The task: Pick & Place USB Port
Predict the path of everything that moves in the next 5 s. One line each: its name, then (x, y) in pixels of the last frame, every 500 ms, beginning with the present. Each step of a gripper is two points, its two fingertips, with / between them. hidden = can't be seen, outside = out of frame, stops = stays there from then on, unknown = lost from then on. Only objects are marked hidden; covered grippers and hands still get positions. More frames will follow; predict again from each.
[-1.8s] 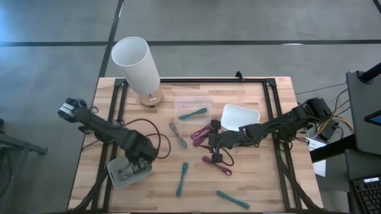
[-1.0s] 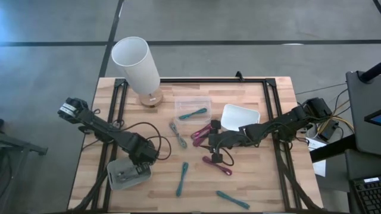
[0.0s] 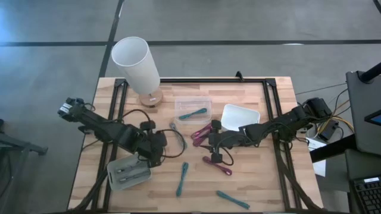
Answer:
robot's left gripper: (162, 143)/(162, 146) (175, 137)/(175, 145) (183, 140)/(183, 148) (185, 137)/(185, 145) (186, 139)/(185, 146) (184, 139)/(183, 146) (183, 143)/(183, 143) (181, 136)/(181, 137) (172, 143)/(172, 144) (154, 160)/(154, 162) (141, 167)/(141, 168)

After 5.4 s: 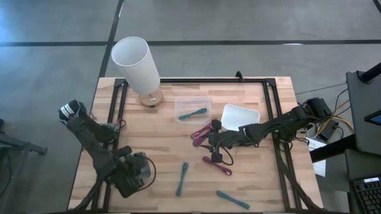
teal bundled USB cable: (182, 179) (182, 179) (182, 179) (182, 179) (182, 179) (182, 179) (182, 179) (180, 175) (178, 171) (177, 163) (184, 141)
robot's left gripper: (140, 167)/(141, 168) (141, 163)/(141, 164) (140, 159)/(141, 161) (142, 162)/(144, 165) (157, 147)/(159, 150) (170, 147)/(171, 150) (181, 156)/(182, 162) (184, 161)/(186, 168) (185, 163)/(186, 169) (187, 160)/(187, 160) (193, 146)/(193, 146)

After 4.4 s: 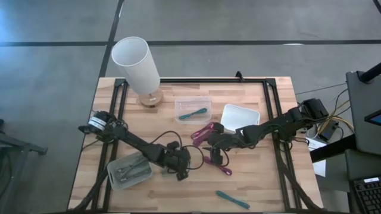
teal bundled USB cable: (176, 168) (183, 146) (190, 124) (194, 110) (193, 109) hidden (192, 111) stops
magenta bundled USB cable: (217, 166) (217, 166) (217, 166) (217, 166) (217, 166) (217, 166) (217, 166) (217, 166) (220, 161) (223, 155) (232, 139)
robot's left gripper: (186, 161)/(187, 161) (192, 151)/(192, 151) (195, 124)/(195, 124) (205, 103)/(205, 103) (201, 106)/(201, 106) (200, 106)/(201, 108) (199, 99)/(201, 102) (200, 109)/(201, 113) (201, 123)/(202, 127) stops
robot's right gripper: (203, 148)/(203, 141) (203, 148)/(203, 141) (203, 148)/(204, 141) (203, 148)/(204, 141) (203, 148)/(204, 141) (204, 148)/(204, 141) (208, 155)/(208, 148) (210, 163)/(211, 156) (207, 165)/(208, 160) (211, 159)/(212, 159) (229, 134)/(229, 133)

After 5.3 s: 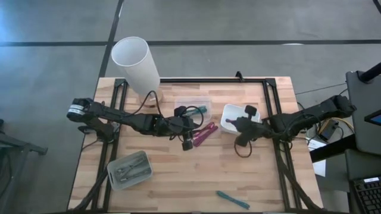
magenta bundled USB cable: (205, 136) (205, 136) (205, 136) (205, 136) (205, 136) (205, 136) (205, 136) (206, 136) (208, 138) (210, 140) (213, 141)
robot's left gripper: (200, 125)/(200, 129) (200, 125)/(200, 129) (200, 125)/(200, 129) (199, 126)/(200, 130) (197, 128)/(199, 132) (203, 139)/(204, 143) (203, 139)/(205, 143) (199, 138)/(200, 141) (200, 142)/(200, 142) (202, 143)/(202, 143) (210, 142)/(210, 142)
robot's right gripper: (232, 122)/(232, 122) (235, 117)/(235, 116) (232, 120)/(232, 119) (228, 122)/(230, 118) (221, 127)/(223, 121) (220, 131)/(222, 126) (220, 132)/(222, 127) (220, 132)/(221, 127) (220, 132)/(221, 127) (219, 140)/(220, 135) (220, 146)/(219, 138)

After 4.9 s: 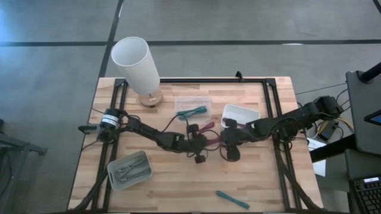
magenta bundled USB cable: (213, 141) (214, 140) (215, 138) (217, 137) (220, 135) (232, 126) (238, 117) (238, 122) stops
robot's left gripper: (208, 142)/(208, 142) (215, 140)/(215, 140) (213, 138)/(213, 138) (214, 137)/(214, 138) (214, 135)/(215, 138) (212, 130)/(213, 134) (209, 130)/(211, 134) (207, 130)/(209, 134) (207, 130)/(208, 134) (206, 131)/(207, 135) (203, 132)/(204, 136)
robot's right gripper: (220, 146)/(219, 139) (219, 141)/(219, 133) (220, 138)/(220, 135) (220, 137)/(220, 136) (220, 136)/(220, 136) (230, 123)/(230, 123) (238, 118)/(238, 118) (238, 122)/(238, 122) (237, 124)/(238, 122) (232, 126)/(234, 121) (232, 147)/(233, 142)

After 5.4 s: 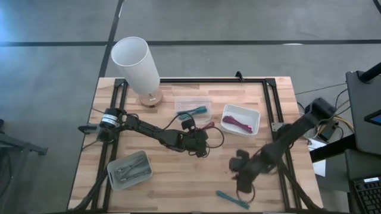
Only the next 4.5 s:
teal bundled USB cable: (233, 200) hidden hidden hidden (229, 191) (225, 177) (218, 158) (211, 152) (202, 148) (202, 147)
robot's left gripper: (203, 132)/(204, 136) (203, 133)/(205, 137) (203, 137)/(205, 141) (203, 142)/(205, 146) (204, 141)/(205, 144) (203, 134)/(204, 137) (194, 138)/(195, 141) (192, 155)/(192, 159) (199, 149)/(199, 155) (205, 144)/(205, 153)
robot's right gripper: (232, 179)/(232, 173) (228, 205)/(227, 199) (228, 200)/(228, 194) (228, 199)/(229, 193) (229, 195)/(229, 195) (225, 167)/(225, 167) (216, 156)/(216, 155) (209, 152)/(209, 152) (199, 146)/(199, 145) (199, 146)/(200, 145)

